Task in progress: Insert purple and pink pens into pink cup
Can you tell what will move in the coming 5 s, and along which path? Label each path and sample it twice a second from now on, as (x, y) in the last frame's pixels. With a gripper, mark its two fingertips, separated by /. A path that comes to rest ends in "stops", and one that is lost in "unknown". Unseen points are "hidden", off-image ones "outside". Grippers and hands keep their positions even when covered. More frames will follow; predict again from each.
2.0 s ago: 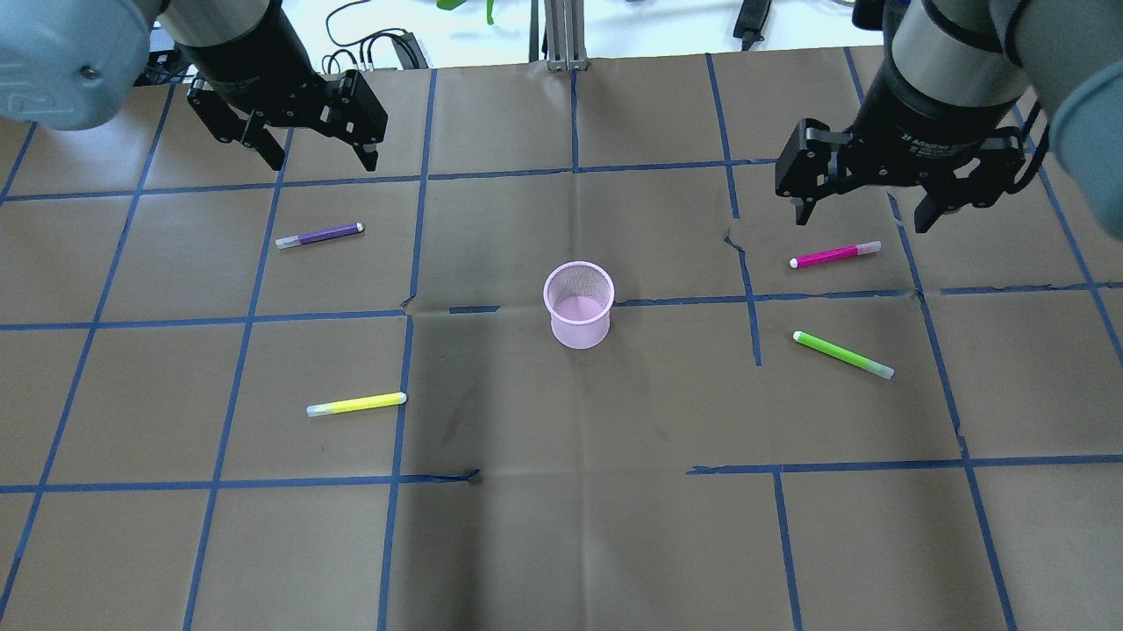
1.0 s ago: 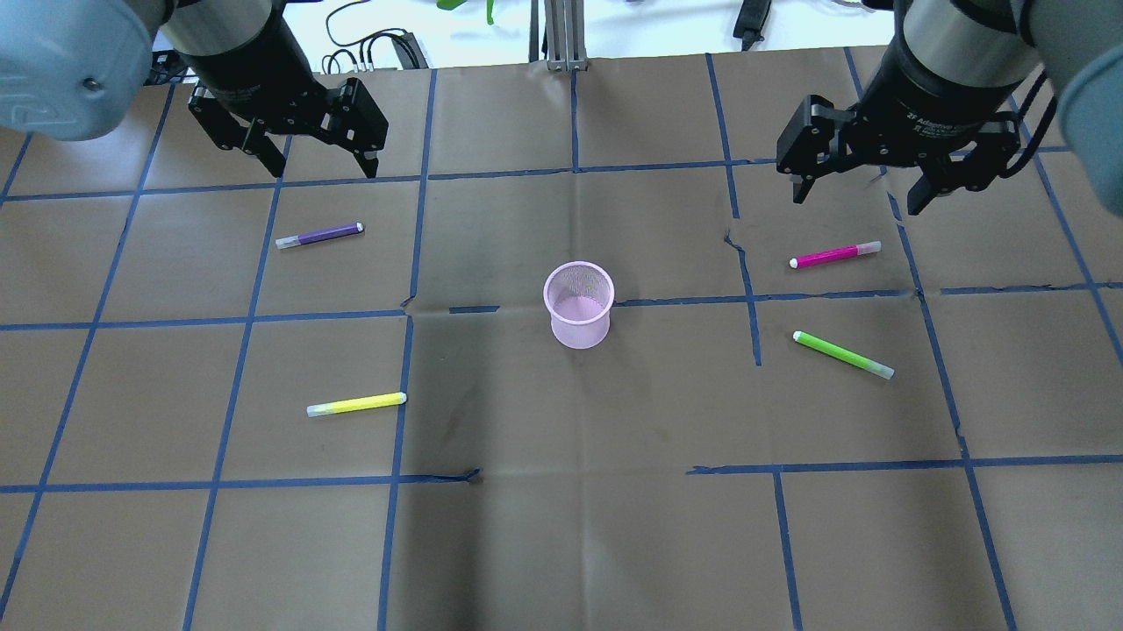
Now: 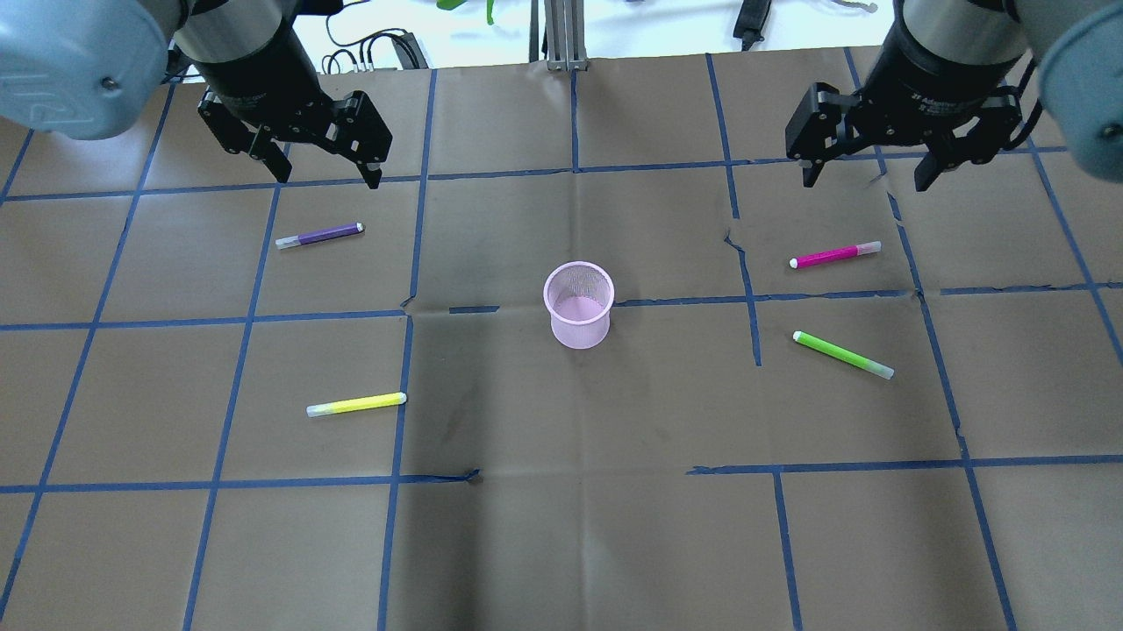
purple pen: (319, 235) (319, 235) (319, 235) (319, 235) (319, 235) (319, 235) (319, 235) (319, 235) (319, 235) (319, 235) (343, 229)
robot's left gripper: (289, 177)/(368, 191) (291, 157)/(350, 197) (295, 143)/(320, 202) (332, 163)/(340, 218) (364, 192)/(359, 243) (358, 195)/(352, 245) (350, 200)/(348, 250) (352, 208)/(351, 257) (352, 219)/(351, 254) (351, 227)/(351, 240) (351, 213)/(352, 227)
robot's right gripper: (816, 149)/(913, 145) (860, 133)/(932, 94) (898, 184)/(932, 128) (909, 240)/(924, 183) (870, 260)/(881, 204) (857, 267)/(865, 213) (847, 272)/(851, 217) (841, 274)/(843, 220) (841, 279)/(842, 225) stops

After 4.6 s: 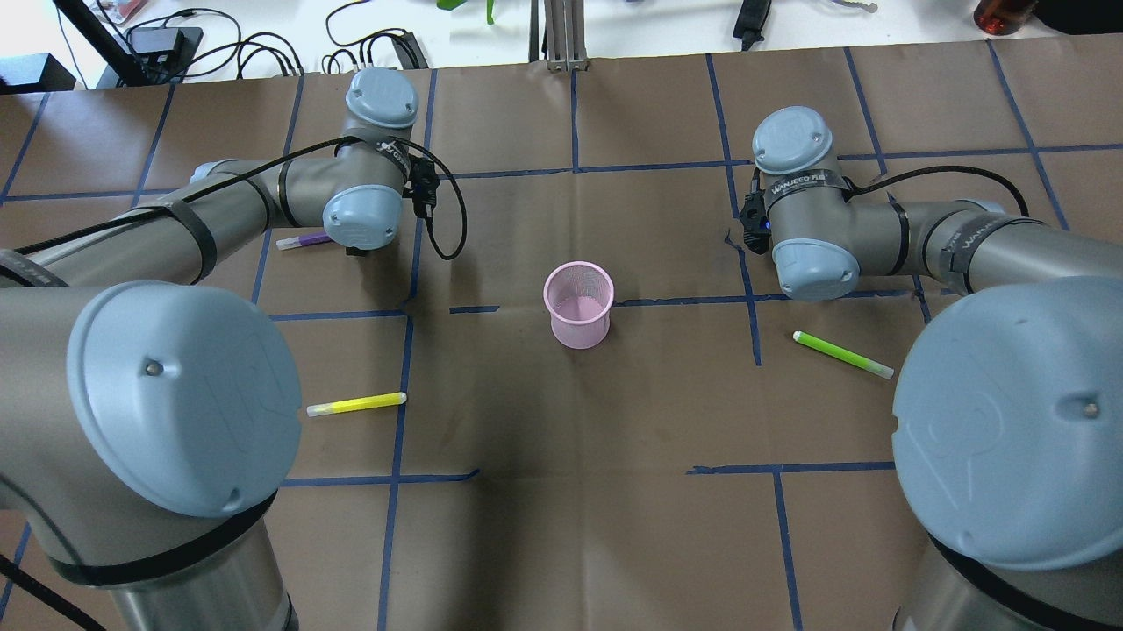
purple pen: (319, 235) (347, 228) (374, 221) (449, 221) (524, 221) (568, 237) (591, 266) (588, 294) stops
pink pen: hidden hidden hidden hidden hidden (837, 193) (839, 189) (851, 165) (830, 159) (818, 158) (777, 166)
robot's left gripper: (351, 226)/(351, 239) (353, 209)/(354, 224) (401, 196)/(407, 210) (463, 185)/(474, 197) (549, 170)/(562, 184) (585, 186)/(598, 199) (612, 215)/(624, 228) (612, 225)/(625, 239) (579, 204)/(621, 250) (548, 175)/(604, 217) (428, 155)/(499, 183)
robot's right gripper: (840, 285)/(839, 231) (841, 282)/(839, 232) (843, 275)/(842, 246) (841, 265)/(841, 255) (838, 249)/(838, 239) (844, 207)/(844, 196) (843, 198)/(842, 186) (859, 174)/(857, 162) (835, 172)/(834, 160) (822, 171)/(822, 158) (795, 179)/(796, 167)

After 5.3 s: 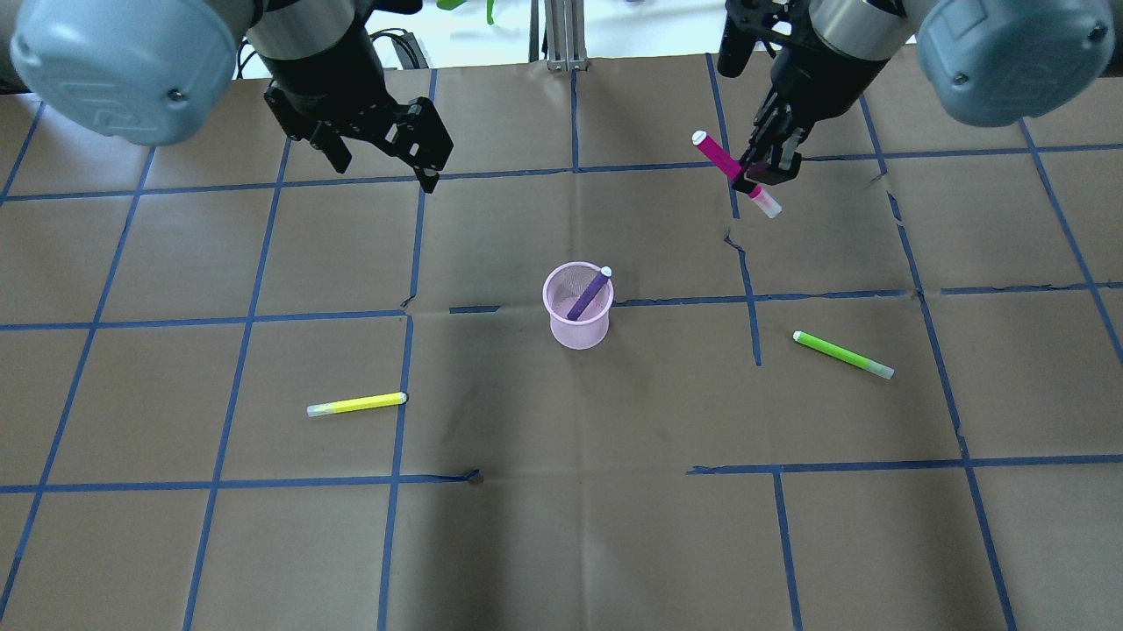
pink pen: (737, 174) (660, 196) (614, 219) (594, 243) (573, 267) (567, 282) (568, 293) stops
robot's left gripper: (356, 167)/(436, 185) (288, 180)/(375, 191) (267, 194)/(356, 202) (260, 199)/(348, 202) (271, 213)/(357, 211) stops
robot's right gripper: (737, 190)/(739, 178) (626, 219)/(630, 208) (570, 232)/(576, 221) (568, 268)/(574, 258) (568, 282)/(575, 272) (567, 284)/(574, 273) (555, 278)/(591, 235) (571, 236)/(619, 196) (669, 199)/(738, 186) (765, 184)/(857, 195) (792, 162)/(894, 182)

